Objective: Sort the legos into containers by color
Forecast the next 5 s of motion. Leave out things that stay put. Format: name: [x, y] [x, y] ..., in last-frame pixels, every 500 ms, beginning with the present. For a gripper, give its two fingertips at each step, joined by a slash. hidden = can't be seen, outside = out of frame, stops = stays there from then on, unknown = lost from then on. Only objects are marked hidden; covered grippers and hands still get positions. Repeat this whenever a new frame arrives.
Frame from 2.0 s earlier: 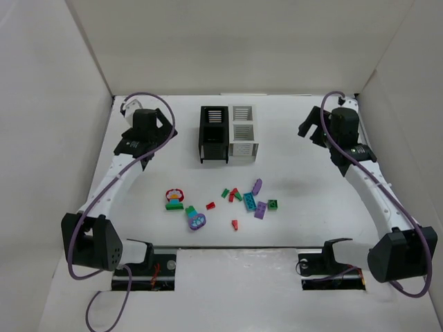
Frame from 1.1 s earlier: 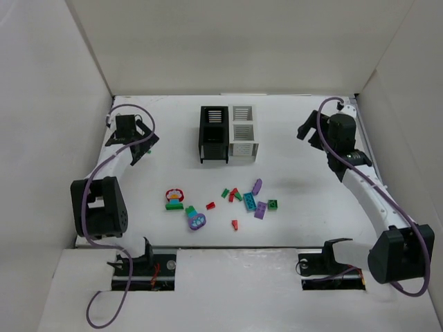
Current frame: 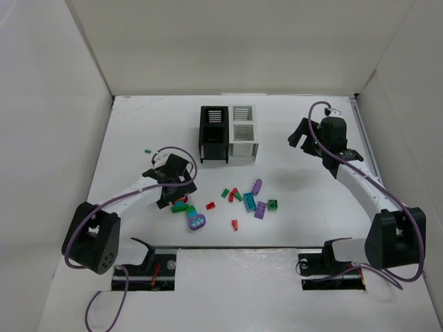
red flower lego: [179, 197] [178, 197] [177, 192] [196, 138] [211, 133] [215, 137] [216, 136] [213, 133] [209, 130] hidden hidden
teal square lego: [179, 203] [179, 203] [178, 199] [198, 147] [214, 141] [218, 147] [219, 145] [220, 150] [224, 163] [244, 153] [267, 141]
long green lego plate: [180, 208] [179, 208] [179, 203] [200, 151] [216, 146] [221, 151] [223, 149] [224, 154] [228, 167] [247, 156] [269, 144]
robot's left gripper: [169, 202]/[190, 191] [169, 203]/[185, 194] [171, 196]/[185, 188] [189, 142]/[200, 132] [203, 136]/[211, 124] [209, 141]/[216, 130] [210, 140]/[217, 129] [208, 140]/[215, 128] [202, 136]/[209, 124] [200, 116]/[212, 106] [206, 125]/[219, 118]
robot's right gripper: [289, 138]/[308, 145] [288, 140]/[307, 147] [285, 141]/[303, 147] [242, 152]/[256, 143] [217, 160]/[227, 145] [213, 160]/[223, 143] [213, 152]/[220, 141] [213, 150]/[218, 142] [219, 168]/[223, 160] [247, 147]/[253, 142] [262, 142]/[269, 139]

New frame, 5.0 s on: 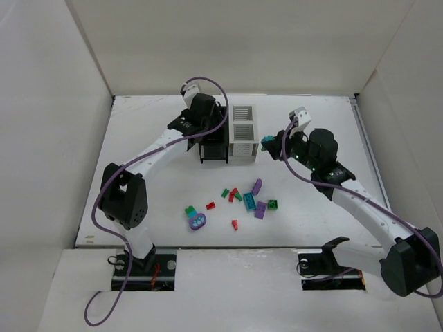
red flower lego: hidden [215, 137] [215, 144] [215, 147] [215, 147] [215, 147] hidden hidden hidden hidden hidden
teal square lego: [267, 141] [263, 143] [256, 145] [253, 150] stops
long green lego plate: [269, 144] [265, 146] [259, 148] [256, 153] stops
robot's left gripper: [206, 125]/[219, 118] [203, 128]/[222, 119] [215, 127]/[234, 128] [239, 134]/[248, 147] [244, 140]/[251, 152] [245, 142]/[251, 154] [251, 151]/[254, 162] stops
robot's right gripper: [262, 142]/[269, 139] [259, 143]/[266, 139] [253, 145]/[256, 140] [253, 155]/[252, 149] [253, 157]/[252, 151] stops

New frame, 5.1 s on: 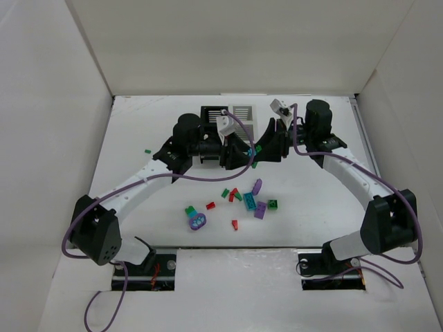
teal square lego: [251, 152] [253, 154] [254, 156] [252, 159] [251, 158] [249, 159] [247, 159] [244, 159] [243, 158] [243, 156] [244, 153]
robot's left gripper: [251, 150]/[253, 160] [250, 151]/[252, 160] [243, 149]/[246, 158] [245, 148]/[248, 162] [244, 146]/[247, 162] [243, 147]/[247, 166] [243, 146]/[247, 167] [243, 144]/[248, 167] [244, 145]/[249, 168] [245, 151]/[248, 163] [247, 153]/[248, 161]
robot's right gripper: [253, 159]/[250, 153] [252, 159]/[250, 153] [256, 160]/[253, 154] [253, 161]/[250, 156] [251, 162]/[248, 156] [250, 162]/[247, 156] [249, 162]/[245, 157] [244, 164]/[241, 159] [245, 163]/[241, 157] [245, 161]/[242, 156] [246, 159]/[243, 153]

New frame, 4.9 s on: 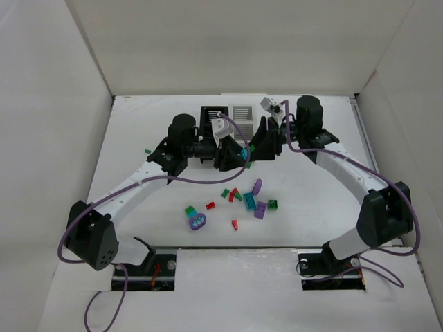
teal square lego: [244, 154] [244, 151] [244, 149] [244, 149] [238, 141] [235, 138] [237, 140] [238, 139] stops
long green lego plate: [250, 156] [251, 155] [251, 153] [251, 153] [243, 143] [240, 139] [242, 142] [243, 141] stops
robot's left gripper: [247, 153]/[248, 162] [246, 151]/[248, 159] [246, 149]/[248, 157] [246, 148]/[248, 156] [245, 148]/[247, 155] [235, 137]/[237, 143] [236, 140]/[239, 146] [236, 139]/[238, 145] [234, 135]/[237, 141] [237, 136]/[239, 142] [239, 137]/[241, 143]
robot's right gripper: [245, 159]/[242, 153] [247, 158]/[243, 152] [248, 158]/[244, 149] [249, 158]/[244, 149] [250, 155]/[247, 147] [256, 153]/[253, 146] [247, 146]/[243, 137] [246, 148]/[241, 136] [243, 146]/[240, 133] [244, 142]/[243, 131] [245, 146]/[242, 133]

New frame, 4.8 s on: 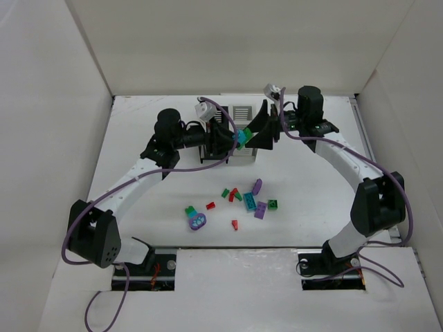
teal square lego: [239, 137] [241, 138] [242, 136] [241, 134] [241, 132] [240, 131] [239, 132] [231, 124] [223, 112] [215, 99] [216, 109]
long green lego plate: [245, 139] [246, 140] [246, 138] [246, 136] [246, 134] [246, 132] [245, 133] [247, 133] [253, 128] [260, 118] hidden
robot's left gripper: [238, 137]/[240, 143] [239, 138]/[241, 144] [239, 135]/[241, 141] [239, 133]/[241, 139] [239, 132]/[241, 138] [239, 131]/[241, 138] [237, 132]/[239, 138] [226, 127]/[227, 132] [219, 98]/[224, 101] [210, 103]/[217, 103] [211, 110]/[217, 110]
robot's right gripper: [245, 145]/[243, 132] [244, 148]/[241, 132] [243, 144]/[241, 133] [244, 145]/[241, 130] [241, 143]/[238, 131] [240, 143]/[238, 132] [239, 142]/[237, 135] [244, 143]/[242, 136] [247, 133]/[249, 129] [253, 124]/[257, 121] [254, 124]/[259, 122]

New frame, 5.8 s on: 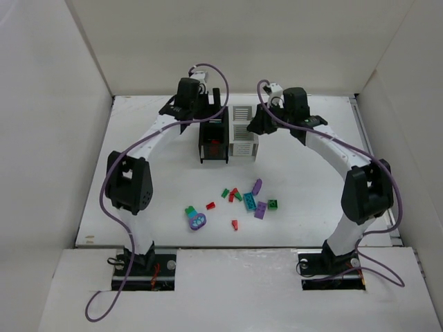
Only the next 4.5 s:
purple paw lego with teal and green bricks: [195, 218] [195, 218] [195, 218] [195, 218] [195, 218] [197, 208] [201, 187] [206, 165] [214, 138] [218, 133]
robot's left gripper: [201, 111]/[222, 111] [173, 124]/[197, 118] [169, 143]/[192, 135] [186, 192]/[209, 185] [182, 216]/[199, 201] [187, 221]/[198, 209] [189, 219]/[194, 212] [200, 160]/[206, 155] [206, 130]/[212, 125] [210, 129]/[216, 125]
robot's right gripper: [247, 128]/[252, 126] [239, 132]/[246, 130] [235, 135]/[249, 130] [247, 136]/[266, 132] [251, 150]/[270, 147] [249, 153]/[268, 151] [251, 159]/[271, 156] [241, 158]/[256, 148] [226, 154]/[236, 135] [214, 146]/[222, 127]

